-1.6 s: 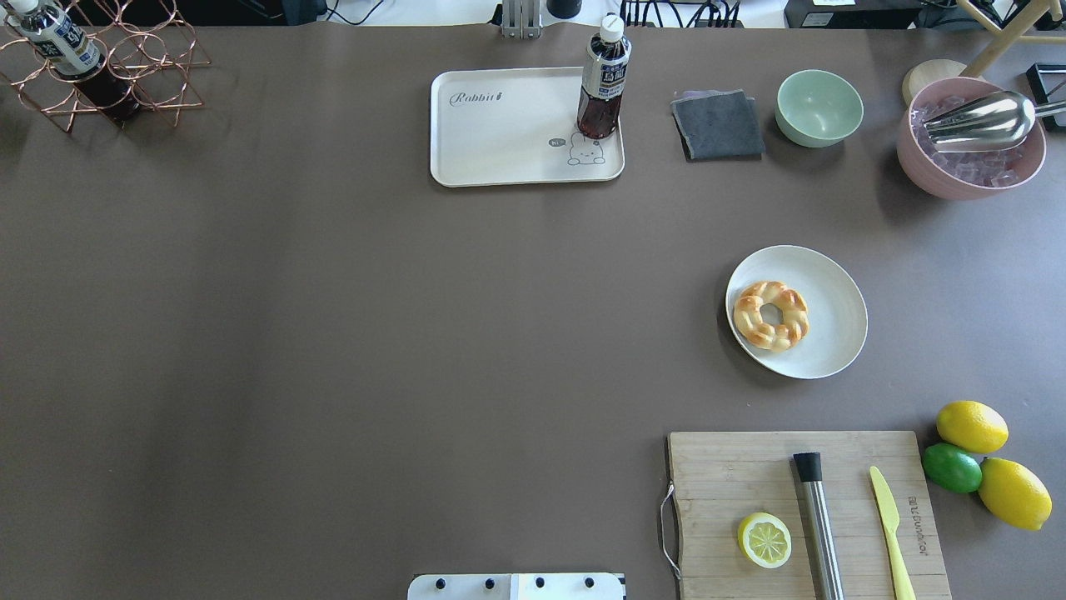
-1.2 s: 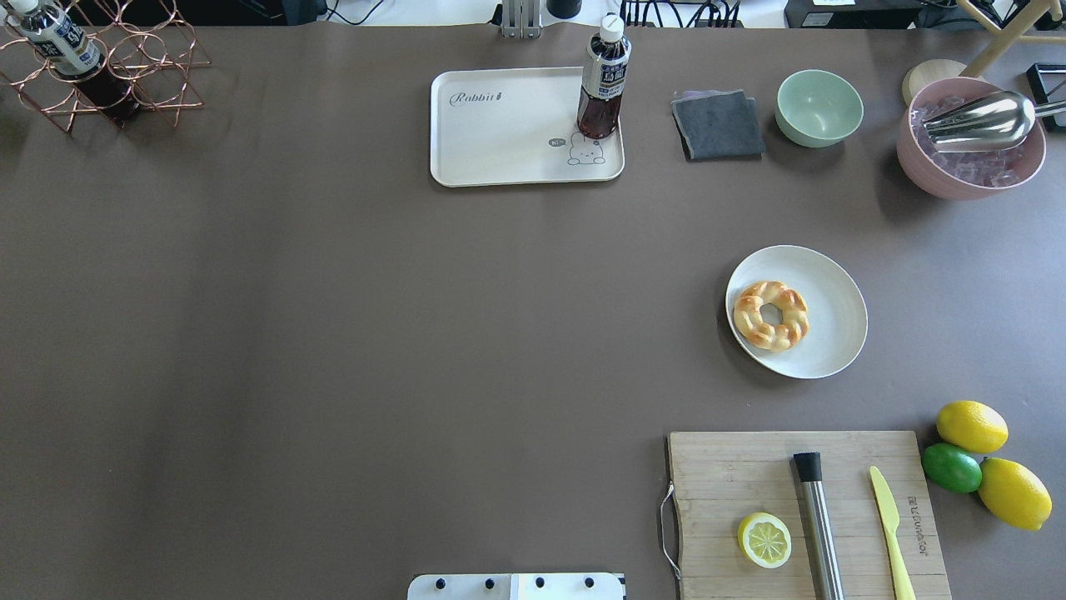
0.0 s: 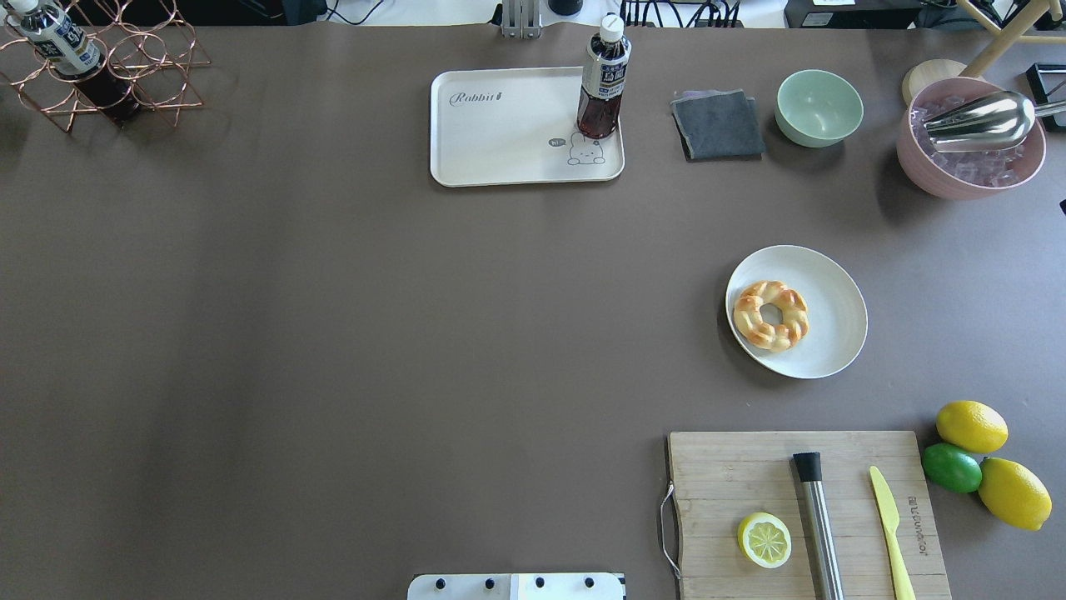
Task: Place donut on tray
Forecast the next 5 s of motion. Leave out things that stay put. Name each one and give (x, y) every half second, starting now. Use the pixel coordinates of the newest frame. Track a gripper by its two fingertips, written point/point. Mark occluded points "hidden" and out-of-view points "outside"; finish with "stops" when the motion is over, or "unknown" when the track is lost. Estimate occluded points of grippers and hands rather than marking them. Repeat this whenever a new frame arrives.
white round plate: (796, 312) (796, 312) (796, 312) (796, 312) (796, 312) (796, 312) (796, 312) (796, 312) (793, 327) (760, 319) (697, 279)
golden twisted donut: (771, 315) (771, 315) (771, 315) (771, 315) (771, 315) (771, 315) (771, 315) (771, 315) (770, 331) (737, 324) (672, 284)
robot's right gripper: outside (1011, 235)/outside (949, 273)/(1003, 272) (898, 291)/(950, 290) (864, 294)/(916, 293) (848, 304)/(901, 302) (837, 316)/(890, 313) (837, 324)/(876, 321) (849, 323)/(853, 322) (826, 314)/(828, 314) (765, 280)/(767, 280)

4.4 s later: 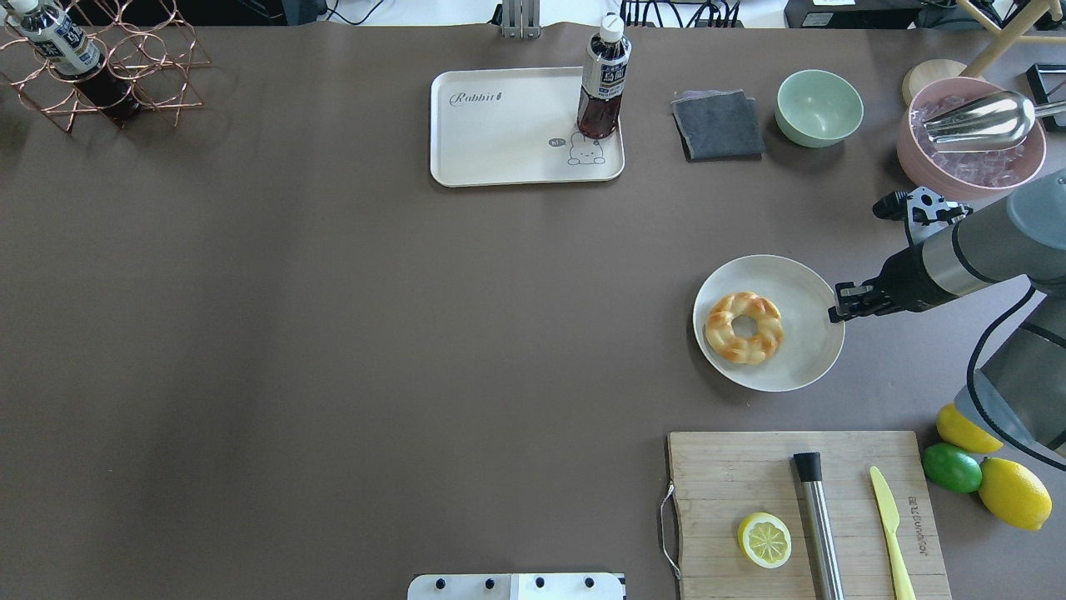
white round plate: (768, 323) (704, 283) (640, 257) (575, 255) (520, 260) (508, 266) stops
golden twisted donut: (744, 328) (680, 288) (615, 261) (551, 258) (497, 261) (485, 266) (486, 265) (486, 263) (483, 264) stops
robot's left gripper: outside outside outside outside outside/(44, 169) (149, 188)/(203, 164) (277, 218)/(332, 190) (341, 252)/(398, 228) (380, 276)/(436, 257) (402, 288)/(449, 274) (429, 285)/(431, 284)
robot's right gripper: (831, 317)/(834, 317) (772, 283)/(774, 284) (706, 261)/(708, 261) (645, 265)/(648, 265) (591, 274)/(594, 275) (584, 279)/(586, 280) stops

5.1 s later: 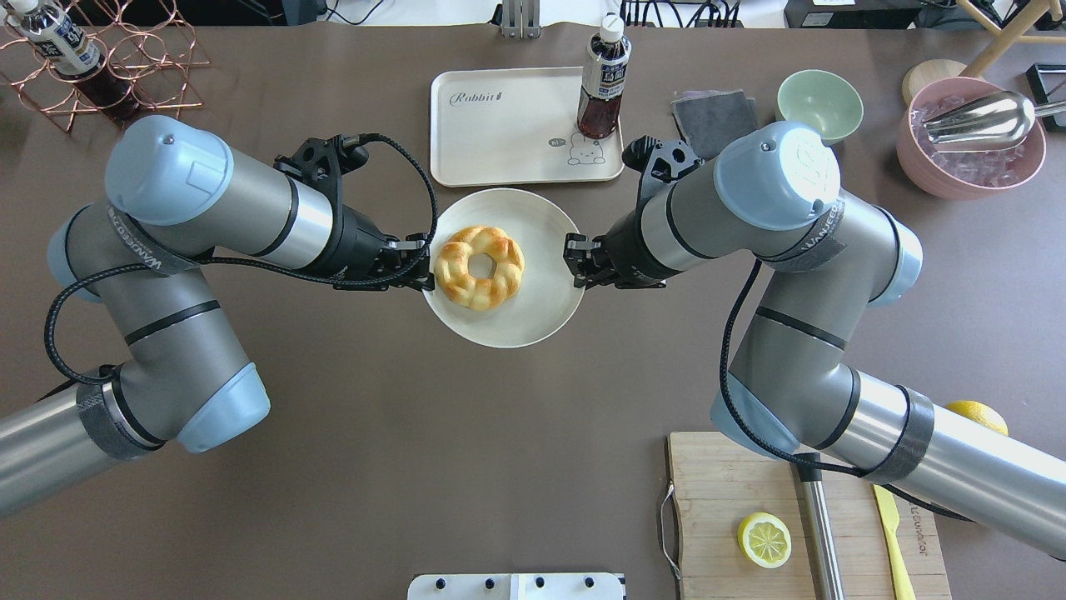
white round plate: (503, 268) (505, 265) (495, 264) (436, 254) (374, 186) (362, 135) (394, 135) (413, 147) (440, 124) (467, 92) (481, 94)
golden twisted donut: (478, 268) (484, 265) (472, 266) (416, 256) (355, 191) (343, 141) (372, 140) (392, 152) (421, 131) (450, 100) (466, 102)
robot's left gripper: (429, 285)/(432, 284) (431, 285)/(433, 284) (424, 288)/(426, 287) (357, 283)/(359, 282) (305, 217)/(308, 216) (279, 160)/(281, 159) (321, 171)/(324, 169) (335, 181)/(338, 180) (382, 162)/(385, 161) (412, 129)/(414, 127) (432, 133)/(434, 131)
robot's right gripper: (578, 281)/(580, 282) (567, 282)/(585, 287) (557, 264)/(615, 281) (588, 238)/(652, 262) (690, 187)/(752, 216) (839, 180)/(903, 193) (983, 203)/(1052, 209) (1051, 268)/outside outside stops

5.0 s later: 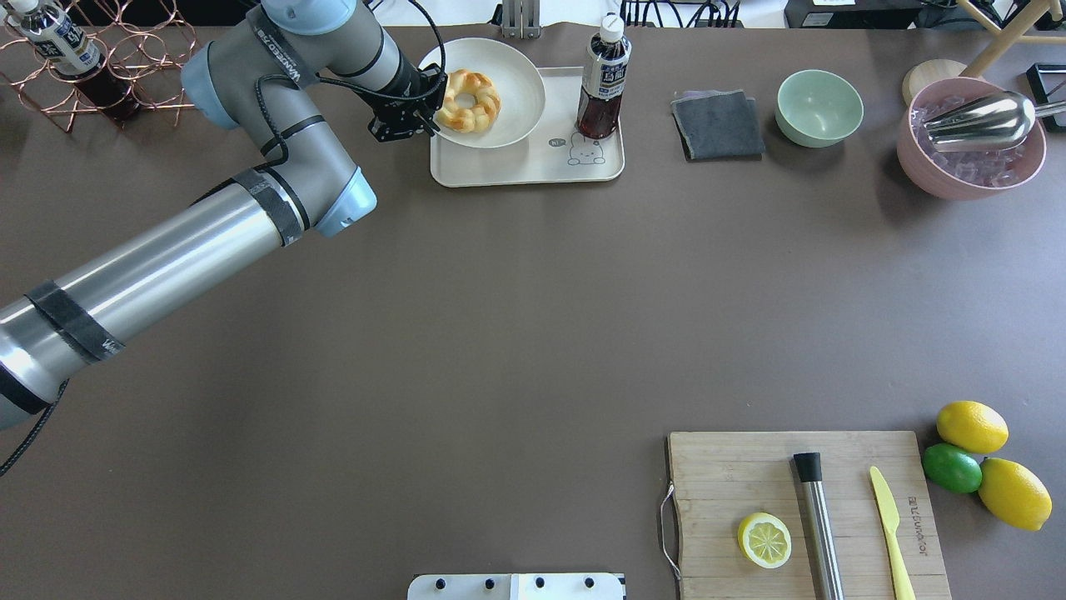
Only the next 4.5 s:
white round plate: (480, 93) (499, 96) (500, 103) (496, 118) stops
golden twisted donut: (465, 102) (483, 105) (485, 113) (485, 132) stops
robot's left gripper: (432, 133)/(433, 131) (450, 136)/(452, 134) (448, 141)/(456, 135) (430, 149)/(475, 116) (352, 134)/(404, 103) (214, 125)/(274, 104) (49, 135)/(116, 125) outside outside outside

